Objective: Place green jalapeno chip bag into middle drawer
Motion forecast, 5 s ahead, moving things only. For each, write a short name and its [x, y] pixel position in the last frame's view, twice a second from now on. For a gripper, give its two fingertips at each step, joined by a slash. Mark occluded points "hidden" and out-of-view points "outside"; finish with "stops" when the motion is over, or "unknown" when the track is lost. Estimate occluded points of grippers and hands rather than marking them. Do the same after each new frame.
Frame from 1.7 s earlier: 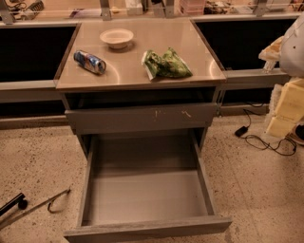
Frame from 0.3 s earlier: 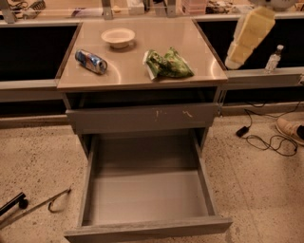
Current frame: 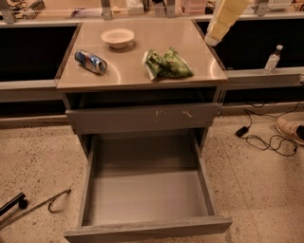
robot gripper with yellow fingers: [210, 43]/[213, 25] [201, 45]/[202, 28] [182, 49]/[183, 33] [173, 56]/[175, 40] [167, 62]/[171, 45] [164, 67]/[168, 50] [158, 71]/[162, 53] [154, 75]/[158, 56] [158, 77]/[163, 58] [162, 78]/[166, 59] [161, 81]/[165, 61]

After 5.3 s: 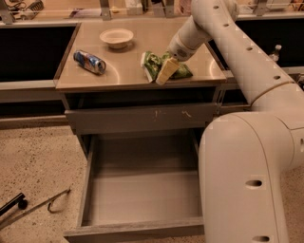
green jalapeno chip bag: [165, 67] [164, 66] [162, 69] [160, 76] [158, 83] [159, 92] [157, 106] [150, 117] [145, 122] [141, 140] [137, 151]
robot gripper with yellow fingers: [160, 83]/[163, 63] [161, 76]/[162, 65] [161, 78]/[162, 69] [161, 84]/[161, 75] [161, 90]/[161, 80] [162, 100]/[162, 88] [161, 116]/[161, 103] [153, 126]/[153, 115] [149, 131]/[149, 120] [144, 148]/[144, 138] [140, 159]/[140, 148]

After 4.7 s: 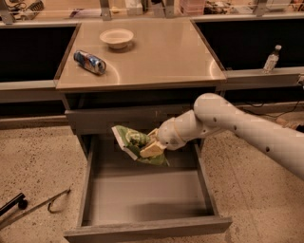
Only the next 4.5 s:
green jalapeno chip bag: [139, 146] [136, 153] [132, 160] [131, 168] [135, 177] [138, 186] [140, 191] [141, 193] stops
robot gripper with yellow fingers: [142, 154]/[143, 144] [138, 161]/[139, 151] [135, 167]/[136, 157] [133, 174]/[134, 165] [136, 183]/[137, 174] [138, 191]/[139, 183] [140, 196]/[141, 188] [140, 197]/[141, 189] [139, 200]/[141, 188] [138, 203]/[141, 187]

